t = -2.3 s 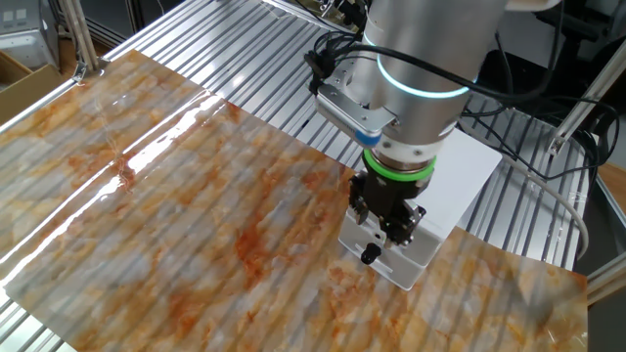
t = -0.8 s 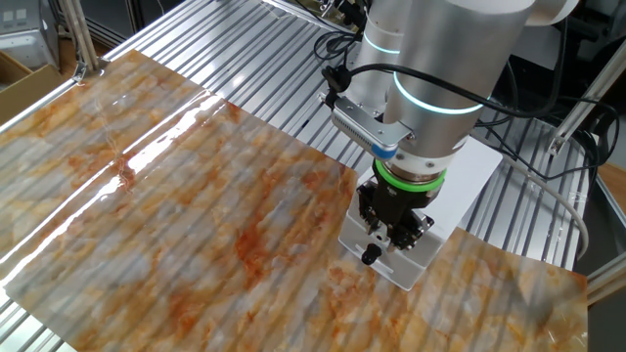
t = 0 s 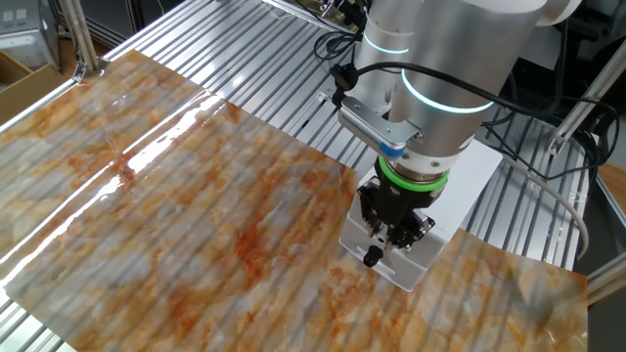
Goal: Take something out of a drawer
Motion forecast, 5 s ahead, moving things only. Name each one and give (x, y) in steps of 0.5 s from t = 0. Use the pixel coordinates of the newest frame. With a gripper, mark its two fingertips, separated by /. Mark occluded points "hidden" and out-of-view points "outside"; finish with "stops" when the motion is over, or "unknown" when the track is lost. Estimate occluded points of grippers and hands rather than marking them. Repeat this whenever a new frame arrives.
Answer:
white drawer with knob: (413, 203) (413, 204) (413, 204) (413, 204) (412, 207) (409, 212) (408, 215) (406, 218) (405, 218) (403, 221) (402, 224)
gripper: (391, 245)/(379, 236) (391, 246)/(379, 236) (390, 245)/(379, 236) (390, 246)/(379, 237) (389, 250)/(377, 241) (387, 254)/(375, 244) (384, 259)/(372, 249) (382, 262)/(370, 253) (381, 264)/(369, 254) (379, 267)/(367, 258) (378, 271)/(366, 262)

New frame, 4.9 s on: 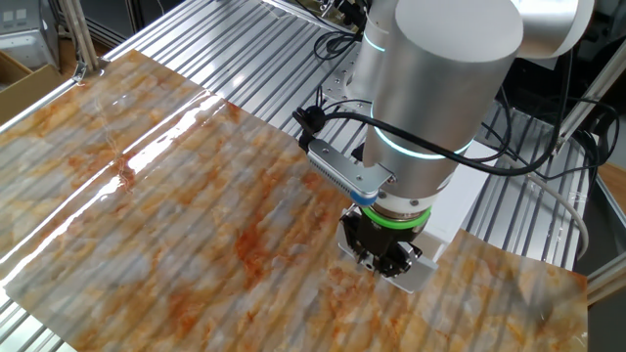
gripper: (378, 271)/(366, 262) (377, 277)/(365, 267) (375, 280)/(363, 270) stops

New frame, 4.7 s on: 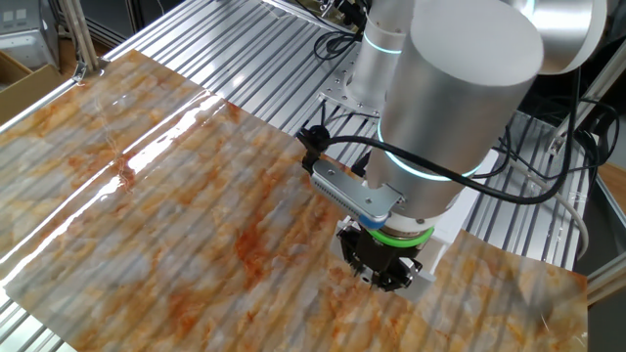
white drawer with knob: (400, 236) (399, 236) (399, 236) (398, 237) (395, 244) (392, 249) (389, 253) (386, 258) (385, 260) stops
gripper: (375, 284)/(362, 275) (375, 284)/(362, 275) (375, 284)/(362, 275) (375, 286)/(362, 277) (372, 297)/(360, 287) (368, 304)/(355, 294) (363, 310)/(350, 299) (361, 316)/(348, 306) (359, 320)/(346, 310) stops

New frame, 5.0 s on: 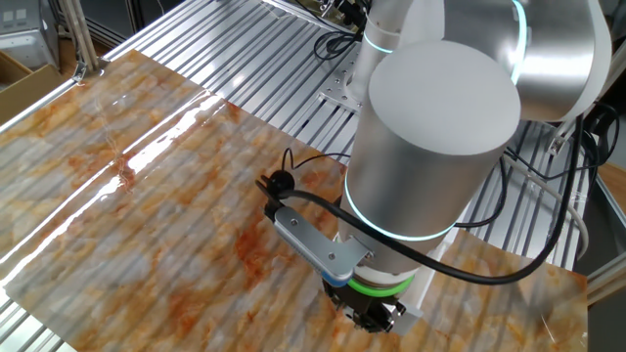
gripper: (359, 321)/(347, 309) (372, 328)/(346, 303) (386, 333)/(344, 294) (384, 315)/(351, 286) (392, 305)/(359, 277) (405, 297)/(363, 263) (411, 296)/(366, 263) (409, 291)/(365, 259) (404, 287)/(360, 257) (404, 283)/(361, 254) (404, 288)/(362, 259)

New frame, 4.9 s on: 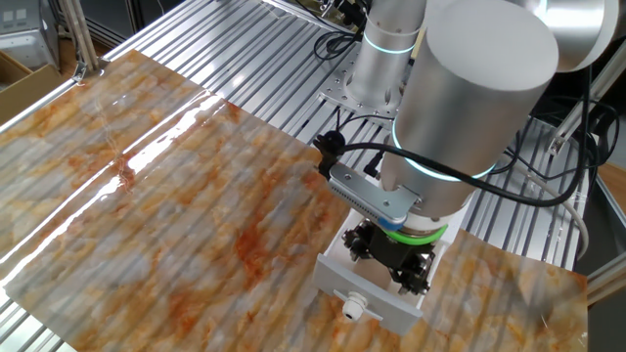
tan wooden block: (375, 276) (374, 277) (374, 278) (374, 278) (374, 278) (374, 278) (373, 267) (373, 264) (372, 259) (368, 246) (364, 241)
gripper: (404, 288)/(362, 259) (397, 289)/(365, 267) (395, 288)/(364, 267) (395, 288)/(364, 267) (395, 288)/(364, 267) (395, 288)/(364, 267) (396, 275)/(364, 253) (395, 273)/(364, 251) (393, 266)/(363, 244) (390, 253)/(360, 231) (387, 247)/(356, 224)

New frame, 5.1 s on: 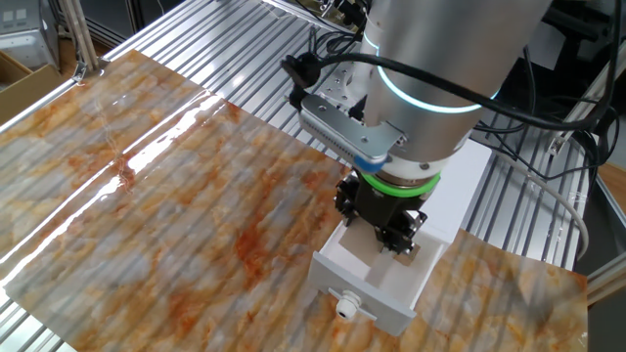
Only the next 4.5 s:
tan wooden block: (364, 241) (358, 233) (352, 229) (336, 219) (322, 217) (303, 213) (292, 213) (284, 218) (278, 231) (276, 247)
gripper: (384, 245)/(353, 222) (380, 238)/(349, 214) (371, 233)/(339, 210) (355, 223)/(321, 203) (335, 218)/(301, 200) (318, 216)/(284, 200) (309, 216)/(276, 201) (301, 226)/(268, 211) (295, 240)/(264, 226) (294, 253)/(264, 240)

